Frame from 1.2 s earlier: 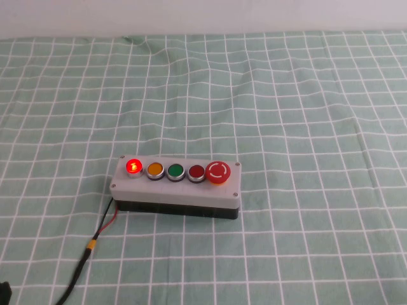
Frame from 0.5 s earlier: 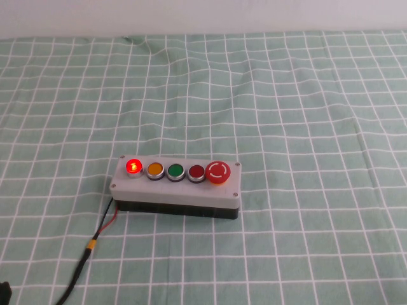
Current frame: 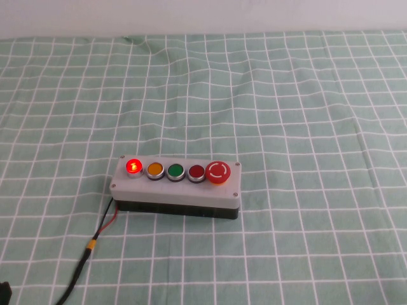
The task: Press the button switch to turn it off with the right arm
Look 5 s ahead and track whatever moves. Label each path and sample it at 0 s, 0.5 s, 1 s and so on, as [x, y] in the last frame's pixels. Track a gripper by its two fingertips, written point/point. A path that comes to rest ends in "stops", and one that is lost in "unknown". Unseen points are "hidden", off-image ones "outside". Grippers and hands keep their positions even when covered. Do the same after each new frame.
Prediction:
right gripper: outside outside outside outside outside outside outside [311, 124]/[309, 115] [193, 139]/[189, 130] [124, 151]/[119, 144] [139, 119]/[132, 110]

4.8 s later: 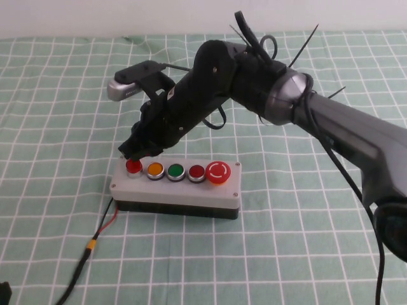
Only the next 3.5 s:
right gripper: [127, 157]/[121, 150] [157, 61]/[148, 51] [284, 12]/[279, 4] outside outside outside outside outside

